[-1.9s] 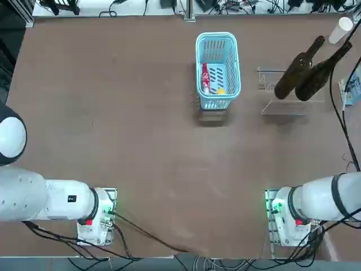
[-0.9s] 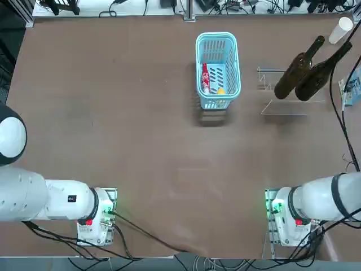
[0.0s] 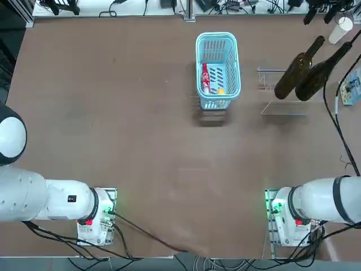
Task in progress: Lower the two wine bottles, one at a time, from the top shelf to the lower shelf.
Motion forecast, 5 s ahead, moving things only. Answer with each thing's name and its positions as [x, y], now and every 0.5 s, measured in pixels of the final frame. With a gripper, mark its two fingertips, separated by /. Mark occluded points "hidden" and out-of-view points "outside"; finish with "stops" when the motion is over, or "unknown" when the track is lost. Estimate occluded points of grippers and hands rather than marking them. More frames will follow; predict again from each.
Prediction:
slim brown wine bottle: [297, 71] [297, 71] [297, 71] [297, 71] [297, 71] [297, 71] [297, 71] [297, 70] [296, 70] [296, 69] [295, 63]
right gripper: [306, 23]/[326, 23] [304, 33]/[325, 29] [303, 40]/[323, 37] [304, 48]/[324, 45] [304, 51]/[324, 48] [305, 51]/[323, 49] [305, 52]/[322, 49] [306, 52]/[322, 50] [306, 52]/[320, 50] [307, 52]/[319, 50] [306, 45]/[317, 44]

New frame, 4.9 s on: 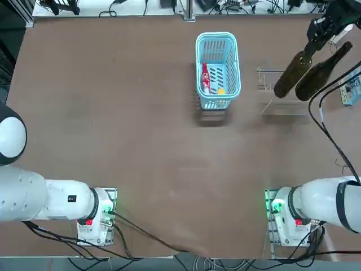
slim brown wine bottle: [296, 68] [293, 48] [289, 40] [285, 41] [284, 47] [283, 51] stops
right gripper: [307, 51]/[318, 50] [305, 27]/[315, 25] [300, 17]/[310, 16] [295, 19]/[305, 18] [293, 26]/[303, 25] [292, 31]/[302, 29] [291, 33]/[301, 31] [289, 33]/[303, 29] [305, 28]/[321, 24] [321, 23]/[339, 19] [333, 24]/[353, 20]

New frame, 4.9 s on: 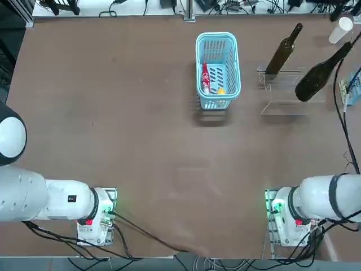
wide dark wine bottle: [319, 75] [319, 75] [319, 75] [319, 75] [319, 75] [319, 75] [319, 75] [319, 75] [319, 73] [320, 65] [318, 59]
right gripper: [333, 20]/[353, 15] [332, 37]/[353, 33] [332, 49]/[352, 46] [331, 54]/[350, 52] [331, 57]/[348, 56] [333, 58]/[347, 58] [335, 57]/[346, 59] [336, 57]/[346, 60] [336, 56]/[346, 59] [339, 47]/[348, 49] [337, 38]/[346, 41]

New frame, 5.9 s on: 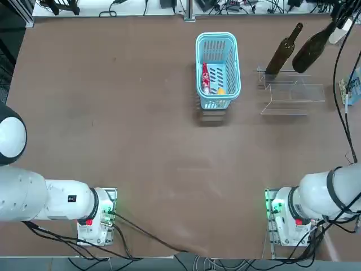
wide dark wine bottle: [312, 49] [311, 49] [310, 48] [309, 49] [309, 51] [309, 54] stops
right gripper: [331, 25]/[338, 28] [329, 26]/[336, 29] [327, 25]/[335, 28] [325, 26]/[333, 29] [324, 29]/[332, 32] [323, 32]/[331, 35] [322, 34]/[330, 37] [321, 33]/[331, 36] [321, 26]/[336, 29] [325, 19]/[341, 17] [323, 10]/[340, 9]

